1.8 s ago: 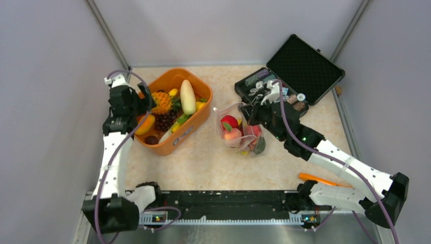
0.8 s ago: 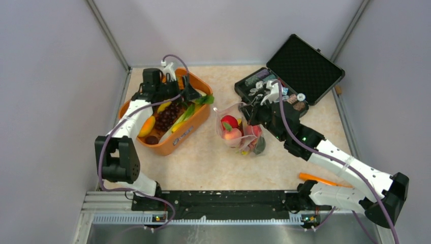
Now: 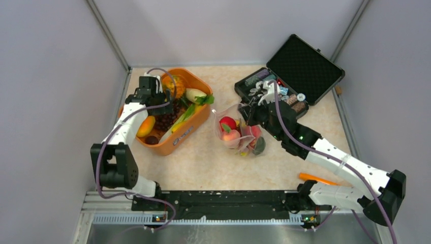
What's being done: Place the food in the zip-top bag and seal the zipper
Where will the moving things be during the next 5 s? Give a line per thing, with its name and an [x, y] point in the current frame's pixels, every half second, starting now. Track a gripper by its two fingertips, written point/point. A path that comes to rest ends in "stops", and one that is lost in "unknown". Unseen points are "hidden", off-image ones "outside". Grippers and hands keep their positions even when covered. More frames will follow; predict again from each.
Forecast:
purple grape bunch: [168, 117] [168, 117] [167, 118] [167, 118] [170, 117] [173, 113] [176, 107] [190, 107] [207, 118] [229, 123] [230, 126]
robot's left gripper: [156, 112]/[171, 110] [161, 115]/[172, 112] [164, 113]/[167, 112] [161, 109]/[162, 109] [161, 108]/[162, 107] [168, 106]/[168, 106] [169, 96]/[169, 96] [183, 95]/[183, 95] [198, 101]/[198, 101] [229, 109]/[229, 109] [230, 109]/[230, 109]

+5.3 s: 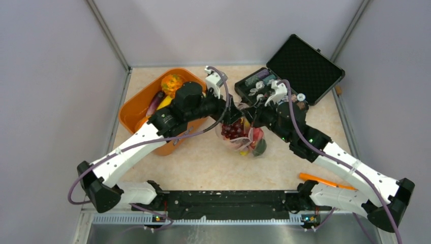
purple grape bunch: [233, 129] [238, 133] [238, 133] [237, 133] [234, 131] [242, 121] [245, 118] [240, 122] [232, 128] [231, 127] [236, 127]
clear zip-top bag: [241, 131] [246, 130] [244, 131] [245, 130] [244, 129] [240, 127] [240, 126] [236, 130] [228, 134] [228, 132] [233, 132]
red apple: hidden [234, 125] [232, 126] [234, 125] [234, 123] [230, 117] [230, 115] [223, 121] [210, 129] [211, 127] [221, 130]
pink peach: [234, 140] hidden hidden hidden hidden [232, 131] [231, 131] [226, 135] [218, 140] [218, 138] [223, 139]
dark green avocado: [259, 146] [267, 141] [263, 142] [267, 139] [265, 142] [253, 146] [250, 150] [244, 153] [232, 156] [232, 155] [242, 153]
red tomato: [257, 135] [263, 133] [259, 134] [261, 133] [261, 133] [249, 135] [245, 137] hidden hidden hidden hidden
yellow lemon: [245, 123] [244, 122] [242, 122] [243, 121] [243, 120] hidden hidden hidden [204, 139] [204, 137] hidden
robot's left gripper: [230, 104]/[243, 112] [209, 107]/[226, 116] [216, 126]/[226, 130] [220, 132]/[225, 134] [223, 128]/[223, 128] [225, 99]/[225, 99] [218, 105]/[218, 105] [227, 109]/[227, 109] [219, 107]/[232, 113] [191, 97]/[211, 108] [205, 114]/[222, 120]
robot's right gripper: [242, 109]/[242, 109] [246, 109]/[246, 109] [246, 109]/[246, 109] [244, 109]/[244, 109] [243, 110]/[243, 110] [247, 106]/[247, 106] [252, 107]/[252, 107] [240, 110]/[240, 110] stops

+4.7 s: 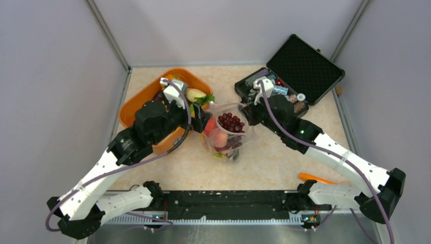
purple grape bunch: [231, 126] [236, 128] [235, 130] [235, 130] [232, 134] [224, 145] [217, 156] [218, 161] [220, 164] [216, 166] [208, 156]
clear zip-top bag: [228, 131] [233, 133] [234, 134] [234, 134] [232, 136] [221, 142] [218, 148] [221, 152] [224, 156] [220, 159] [214, 151]
red apple: [211, 126] [221, 132] [218, 136] [222, 135] [224, 132] [222, 127] [224, 134] [232, 138] [238, 143] [232, 147] [221, 136]
pink peach: [218, 137] [224, 141] [224, 143] [224, 143] [222, 142] [210, 139] [209, 142] [215, 145] [219, 149] [213, 151] [202, 142]
dark green avocado: [232, 154] [244, 152] [244, 152] [244, 152] [242, 154] hidden [219, 170] [225, 169] [230, 170] [223, 173] [216, 171]
yellow lemon: [205, 136] hidden hidden hidden hidden hidden [238, 144] [243, 145] [247, 148] [240, 154] [237, 151]
robot's left gripper: [192, 105]/[212, 113] [213, 116]/[228, 120] [217, 121]/[227, 124] [217, 126]/[225, 128] [221, 124]/[221, 124] [226, 113]/[226, 113] [221, 120]/[221, 120] [233, 126]/[233, 126] [233, 132]/[233, 132] [234, 130]/[234, 130] [221, 115]/[224, 133]
robot's right gripper: [242, 108]/[242, 108] [240, 112]/[240, 112] [240, 111]/[240, 111] [239, 111]/[239, 111] [236, 118]/[236, 118] [237, 140]/[239, 129] [244, 119]/[249, 107] [241, 145]/[239, 125] [242, 140]/[242, 120] [238, 145]/[232, 127] [229, 144]/[226, 128]

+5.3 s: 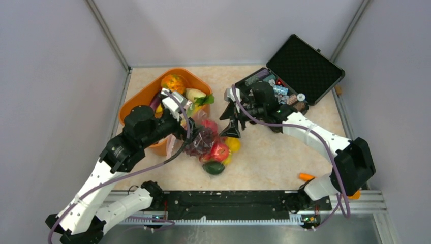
purple grape bunch: [200, 142] [199, 143] [199, 143] [198, 143] [201, 144] [203, 147] [206, 150] stops
red apple: [209, 127] [208, 127] [208, 127] [207, 127] [210, 129] [219, 134] [225, 139] [226, 140] stops
pink peach: [192, 133] [190, 133] [190, 133] [189, 133] [192, 134] [201, 136] [207, 138] [207, 138] [207, 137] stops
dark green avocado: [213, 167] [213, 167] [213, 167] [213, 167] [215, 169] [205, 165] [201, 163] stops
red tomato: [220, 152] [220, 152] [219, 152] [219, 152] [221, 154] [217, 159] stops
yellow lemon: [232, 144] [232, 144] [232, 144] [232, 144] [234, 146] [231, 151] [231, 154] stops
robot's left gripper: [187, 110]/[204, 125] [167, 118]/[184, 118] [180, 120]/[190, 120] [182, 124]/[185, 124] [186, 124]/[186, 124] [205, 124]/[205, 124] [212, 131]/[212, 131] [215, 132]/[215, 132] [214, 130]/[214, 130] [211, 122]/[217, 135] [226, 116]/[230, 131]
robot's right gripper: [220, 134]/[220, 120] [221, 137]/[222, 123] [223, 136]/[225, 122] [222, 137]/[225, 123] [222, 134]/[225, 121] [225, 130]/[230, 115] [230, 134]/[230, 118] [227, 131]/[227, 127] stops

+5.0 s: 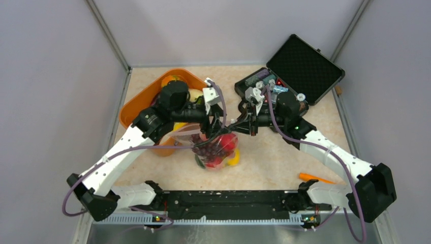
robot's left gripper: [228, 116]/[232, 131] [234, 119]/[236, 123] [232, 122]/[232, 122] [231, 123]/[231, 123] [231, 124]/[231, 124] [228, 123]/[228, 123] [222, 125]/[222, 125] [222, 128]/[222, 128] [221, 128]/[221, 128] [221, 129]/[221, 129] [219, 126]/[219, 126]

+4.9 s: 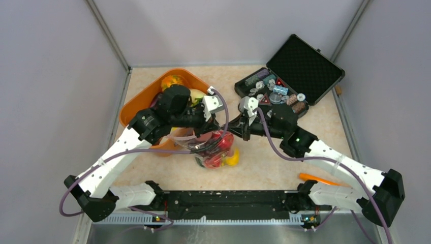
robot's left gripper: [220, 126]/[220, 126] [214, 127]/[214, 127] [217, 129]/[217, 129] [218, 130]/[218, 130] [217, 128]/[217, 128] [212, 128]/[212, 128] [216, 131]/[216, 131] [216, 131]/[216, 131] [216, 131]/[216, 131] [210, 129]/[210, 129] [206, 131]/[206, 131]
robot's right gripper: [222, 127]/[222, 127] [221, 127]/[221, 127] [218, 133]/[220, 124] [216, 132]/[216, 131] [216, 129]/[216, 129] [216, 130]/[216, 130] [214, 134]/[215, 125] [216, 135]/[216, 131] [215, 132]/[215, 132] stops

